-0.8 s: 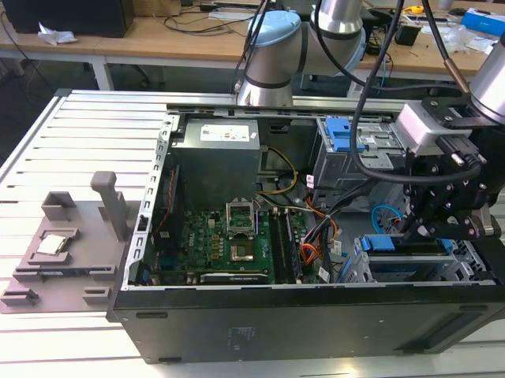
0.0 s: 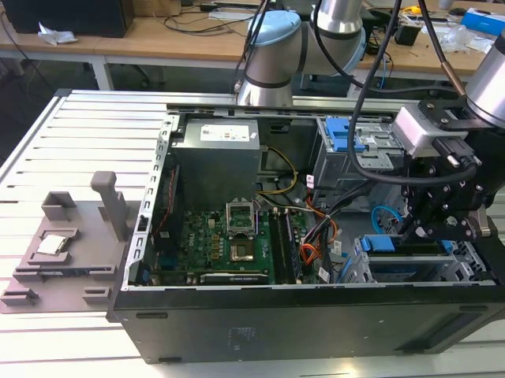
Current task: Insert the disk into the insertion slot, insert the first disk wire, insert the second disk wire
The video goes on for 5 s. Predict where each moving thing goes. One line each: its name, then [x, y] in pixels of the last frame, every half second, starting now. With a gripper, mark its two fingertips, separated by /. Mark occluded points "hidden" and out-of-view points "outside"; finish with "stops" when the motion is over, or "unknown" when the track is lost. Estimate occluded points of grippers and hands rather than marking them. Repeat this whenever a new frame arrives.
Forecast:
gripper: [403, 234]/[405, 238] [404, 233]/[406, 237] [405, 234]/[407, 238] [406, 236]/[408, 240] [405, 237]/[408, 241] [405, 237]/[408, 242] [405, 232]/[411, 241] [408, 229]/[413, 238] stops

